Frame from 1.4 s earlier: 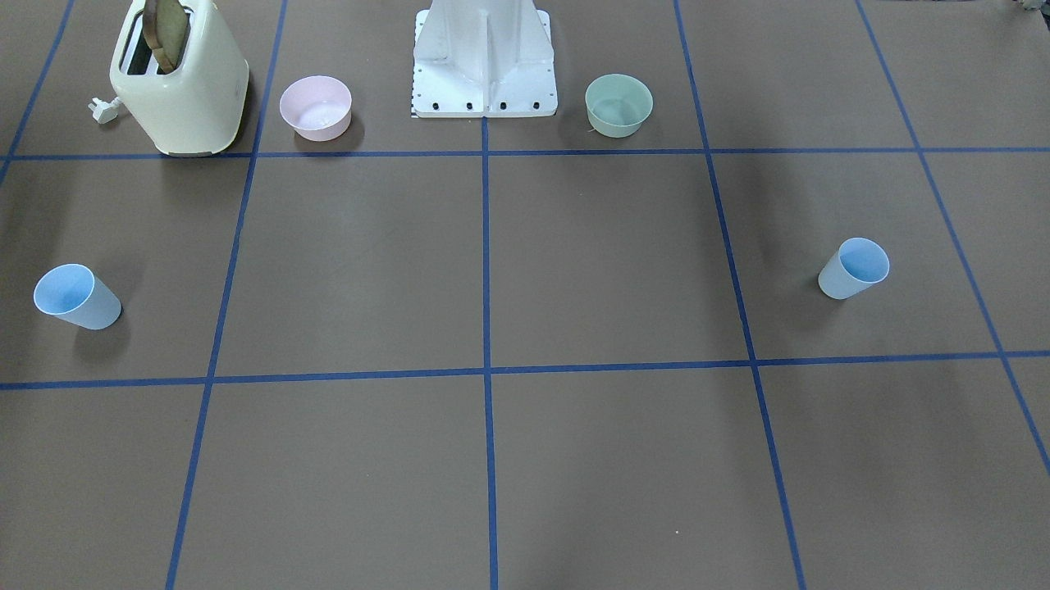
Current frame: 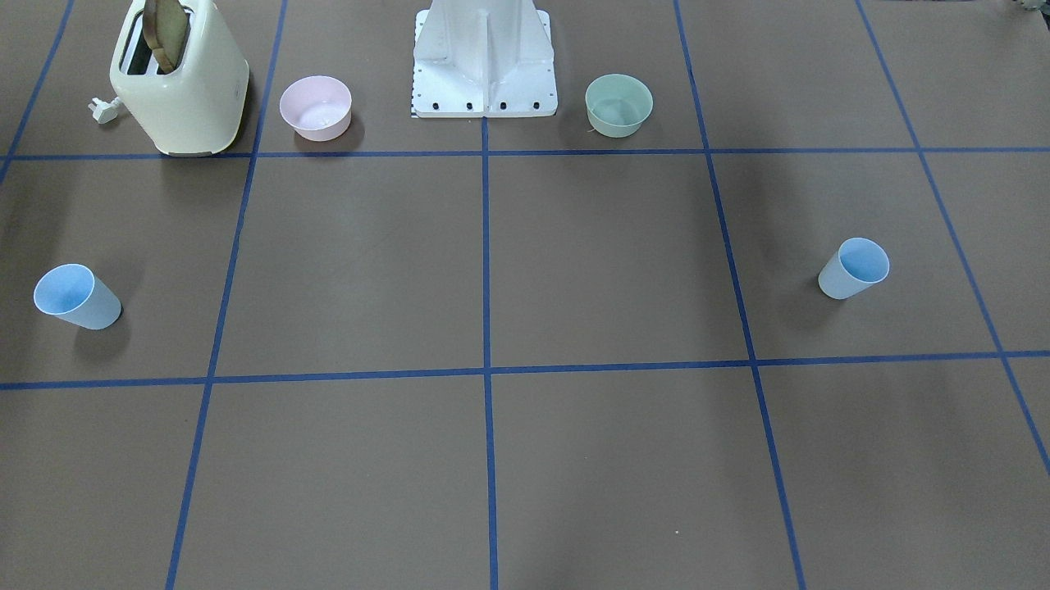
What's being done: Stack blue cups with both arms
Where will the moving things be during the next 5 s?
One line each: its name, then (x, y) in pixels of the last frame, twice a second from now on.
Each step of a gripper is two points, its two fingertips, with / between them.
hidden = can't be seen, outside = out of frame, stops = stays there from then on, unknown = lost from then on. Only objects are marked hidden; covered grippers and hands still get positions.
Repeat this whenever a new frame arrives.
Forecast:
light blue cup: (853, 269) (853, 269) (853, 269) (853, 269) (853, 269) (853, 269) (851, 268) (848, 267) (735, 261) (615, 254) (494, 248)
robot's left gripper: outside outside outside outside (1007, 292)/(949, 280) (943, 282)/(886, 272) (899, 282)/(867, 275) (877, 274)/(876, 274) (831, 268)/(829, 268) (643, 258)/(641, 258) (519, 248)/(517, 248)

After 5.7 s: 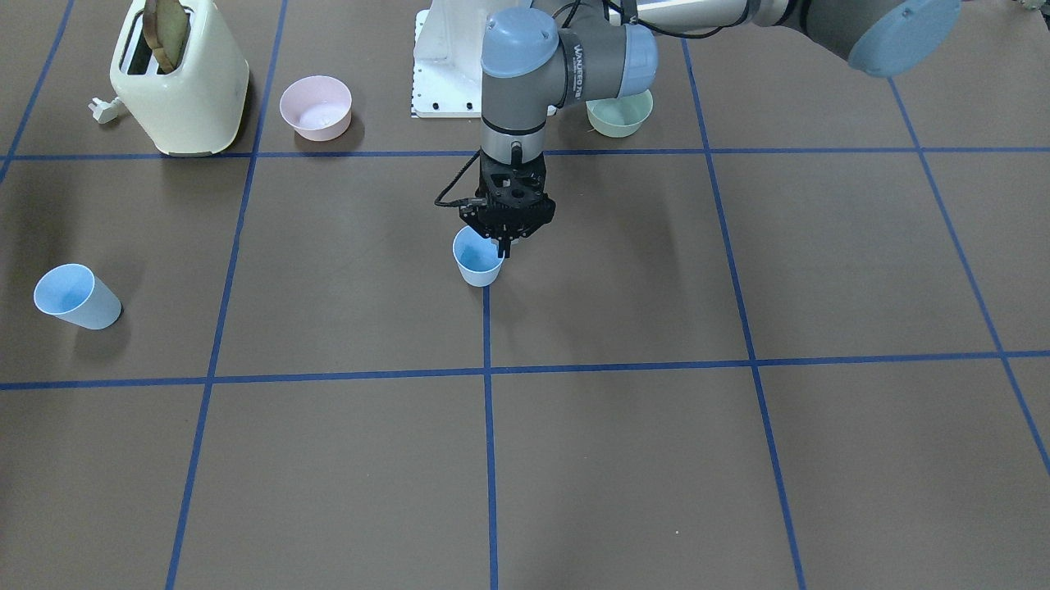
light blue cup: (77, 297) (77, 297) (77, 297) (77, 297) (77, 297) (77, 297) (77, 297) (80, 297) (83, 298) (86, 298) (173, 294)
robot's left gripper: (504, 257)/(502, 257) (511, 262)/(510, 262) (519, 262)/(504, 262) (563, 246)/(504, 242) (762, 282)/(692, 272) outside/(995, 290) outside outside outside outside outside
robot's right gripper: outside outside outside outside outside outside (20, 269)/outside (53, 277)/outside (61, 303)/(11, 312) (55, 308)/(51, 309) (84, 309)/(81, 310)

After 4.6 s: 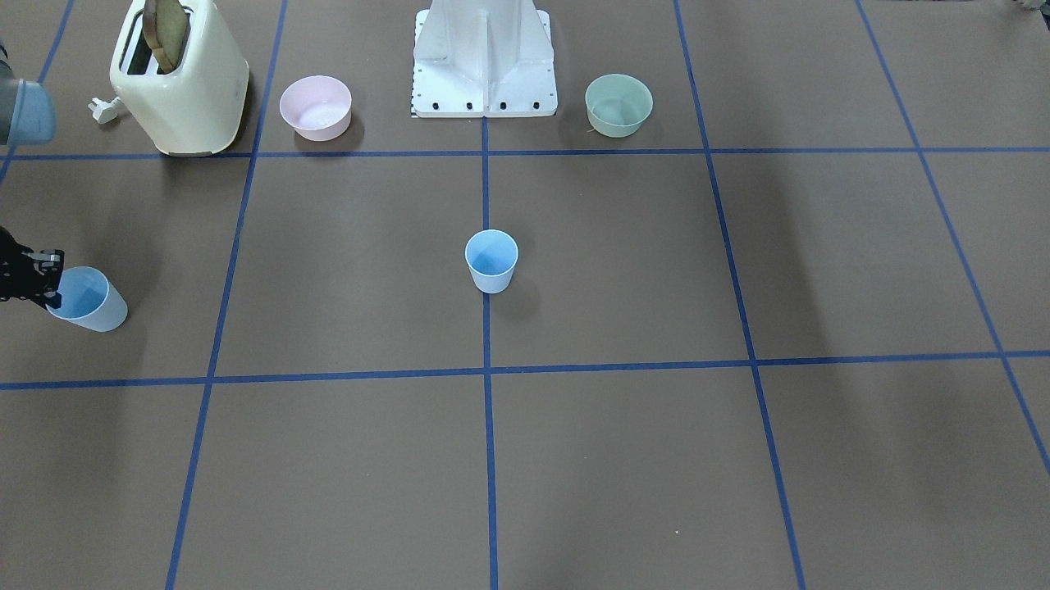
light blue cup: (87, 298) (199, 292) (311, 286) (412, 260) (456, 250) (480, 246) (489, 248) stops
robot's right gripper: (59, 307)/(56, 307) (97, 316)/(94, 317) (262, 299)/(259, 299) (419, 247)/(416, 247) (472, 225)/(470, 225) (467, 234)/(465, 234) (470, 244)/(461, 243) (488, 255)/(429, 251) (380, 314)/(303, 316) (113, 364)/(18, 379) outside

